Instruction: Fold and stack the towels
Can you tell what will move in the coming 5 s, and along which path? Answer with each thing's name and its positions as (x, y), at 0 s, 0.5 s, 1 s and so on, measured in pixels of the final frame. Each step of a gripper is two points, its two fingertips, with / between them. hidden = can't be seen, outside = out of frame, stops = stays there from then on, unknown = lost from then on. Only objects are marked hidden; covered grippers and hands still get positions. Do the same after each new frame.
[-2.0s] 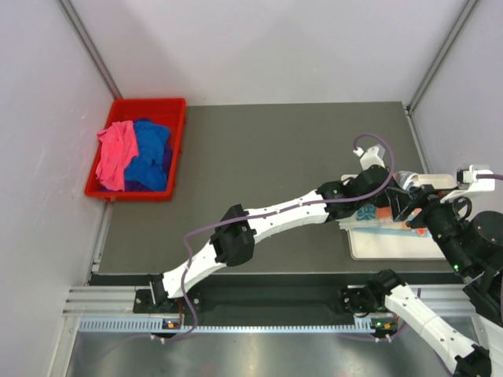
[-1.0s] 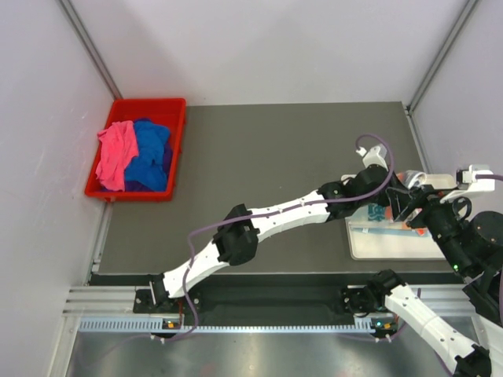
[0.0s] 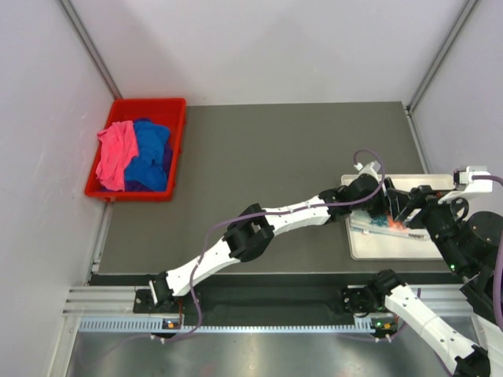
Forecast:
robot's left gripper: (395, 212)/(409, 208) (396, 211)/(410, 208) (384, 212)/(395, 210) (383, 212)/(395, 211) (363, 201)/(376, 201) (246, 160)/(261, 155) (157, 163)/(168, 152) (150, 159)/(160, 148) (151, 161)/(156, 155) (153, 153)/(153, 153) (165, 131)/(165, 131)
robot's right gripper: (391, 187)/(411, 187) (391, 187)/(411, 187) (391, 187)/(411, 187) (388, 188)/(408, 189) (383, 185)/(403, 185) (336, 184)/(353, 183) (318, 187)/(333, 185) (312, 192)/(326, 189) (311, 190)/(326, 188) (312, 190)/(327, 188) (314, 184)/(329, 183)

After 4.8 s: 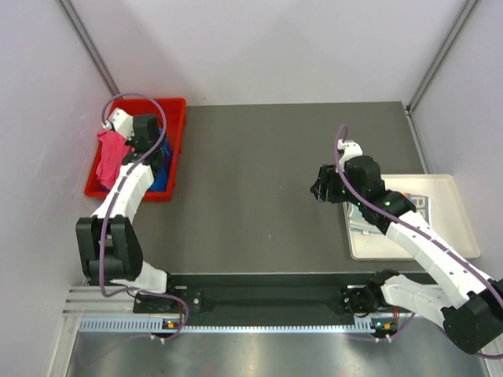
blue towel: (149, 156) (159, 156) (205, 154) (259, 173) (281, 206) (277, 215) (277, 216) (277, 216) (277, 216) (274, 216) (265, 217)
robot's left gripper: (154, 138)/(154, 138) (188, 121)/(188, 121) (245, 91)/(245, 91) (326, 126)/(326, 126) (298, 191)/(298, 191) (257, 249)/(258, 250) (224, 202)/(235, 197) (220, 216)/(230, 208) (225, 219)/(233, 212) (226, 216)/(226, 216) (208, 221)/(208, 221)
robot's right gripper: (313, 188)/(327, 186) (315, 180)/(330, 179) (315, 174)/(331, 173) (316, 173)/(332, 173) (316, 175)/(332, 175) (302, 188)/(317, 187) (266, 161)/(280, 158) (254, 164)/(266, 160) (257, 170)/(269, 166) (258, 170)/(270, 166) (249, 163)/(262, 159)

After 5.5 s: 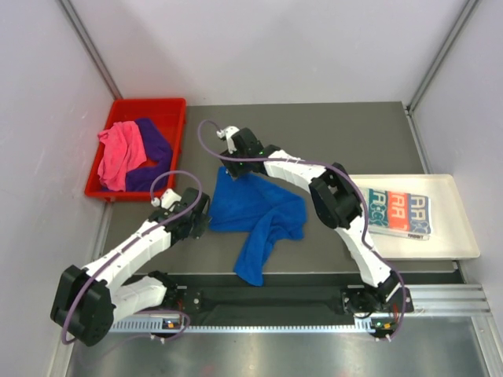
blue towel: (256, 218) (256, 218) (256, 218) (256, 218) (246, 181) (248, 155) (260, 147) (257, 137) (199, 171) (201, 180) (213, 187)
robot's left gripper: (206, 226)/(206, 226) (207, 226)/(207, 226) (208, 226)/(208, 226) (207, 222)/(207, 222) (209, 166)/(209, 166) (192, 102)/(192, 102) (178, 83)/(178, 83) (158, 68)/(158, 68) (131, 58)/(131, 58) (199, 79)/(199, 79) (212, 89)/(212, 89)
robot's right gripper: (229, 174)/(240, 166) (220, 172)/(232, 163) (221, 174)/(229, 166) (225, 171)/(225, 171) (253, 132)/(253, 132) (305, 76)/(305, 76) (348, 68)/(348, 68) (370, 68)/(370, 68) (402, 64)/(402, 64) (295, 135)/(300, 132) (244, 170)/(259, 159)

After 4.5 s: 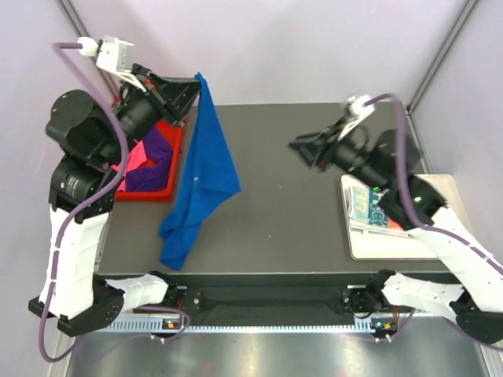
blue towel: (201, 181) (213, 187) (219, 190) (219, 190) (219, 190) (219, 190) (238, 174) (256, 157) (260, 153) (250, 158) (259, 161)
robot's left gripper: (201, 80)/(201, 80) (212, 89)/(212, 89) (212, 87)/(212, 87) (212, 87)/(212, 87) (212, 87)/(212, 87) (213, 90)/(213, 90) (207, 86)/(207, 86) (183, 72)/(183, 72) (177, 72)/(177, 72) (159, 85)/(159, 85) (173, 81)/(173, 81)
robot's right gripper: (288, 143)/(294, 139) (241, 170)/(257, 159) (228, 173)/(245, 161) (222, 179)/(238, 169) (218, 184)/(232, 176) (229, 178)/(229, 178) (288, 134)/(288, 134) (334, 93)/(334, 93) (344, 79)/(344, 79) (344, 79)/(344, 79) (348, 78)/(348, 78)

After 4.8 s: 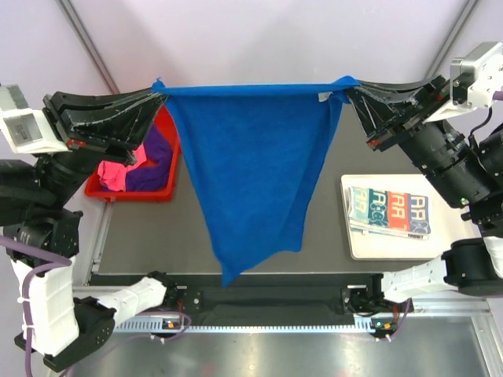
blue towel: (252, 166) (274, 152) (279, 131) (281, 140) (273, 158) (270, 160) (273, 158) (274, 162) (274, 158) (275, 155) (276, 153)
robot's left gripper: (165, 84)/(165, 84) (201, 64)/(201, 64) (204, 68)/(204, 68) (185, 93)/(185, 93) (190, 66)/(190, 66) (209, 55)/(209, 55) (225, 83)/(225, 83) (229, 84)/(229, 84) (230, 73)/(230, 73) (233, 67)/(233, 67) (235, 62)/(235, 62)
robot's right gripper: (351, 79)/(351, 79) (339, 46)/(339, 46) (327, 58)/(327, 58) (365, 92)/(365, 92) (340, 67)/(340, 67) (310, 46)/(310, 46) (305, 71)/(305, 71) (311, 81)/(311, 81) (313, 75)/(313, 75) (317, 69)/(317, 69) (319, 67)/(319, 67)

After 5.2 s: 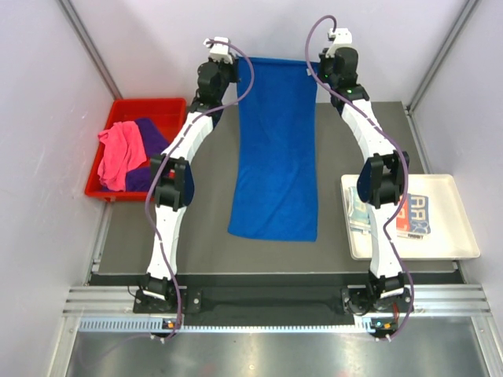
blue towel: (276, 152) (276, 150) (276, 150) (277, 156) (277, 166) (276, 177) (275, 188) (275, 191) (274, 193) stops
robot's left gripper: (235, 59)/(235, 59) (237, 58)/(237, 58) (237, 54)/(237, 54) (241, 74)/(241, 74) (238, 91)/(238, 91) (236, 140)/(236, 140) (233, 164)/(233, 164) (232, 177)/(232, 177) (229, 187)/(229, 187) (231, 196)/(231, 196) (231, 203)/(231, 203)
robot's right gripper: (320, 66)/(320, 66) (322, 63)/(322, 63) (323, 62)/(323, 62) (324, 80)/(324, 80) (324, 99)/(324, 99) (319, 150)/(319, 150) (316, 172)/(316, 172) (317, 183)/(317, 183) (316, 191)/(316, 191) (319, 197)/(319, 197) (319, 206)/(319, 206)

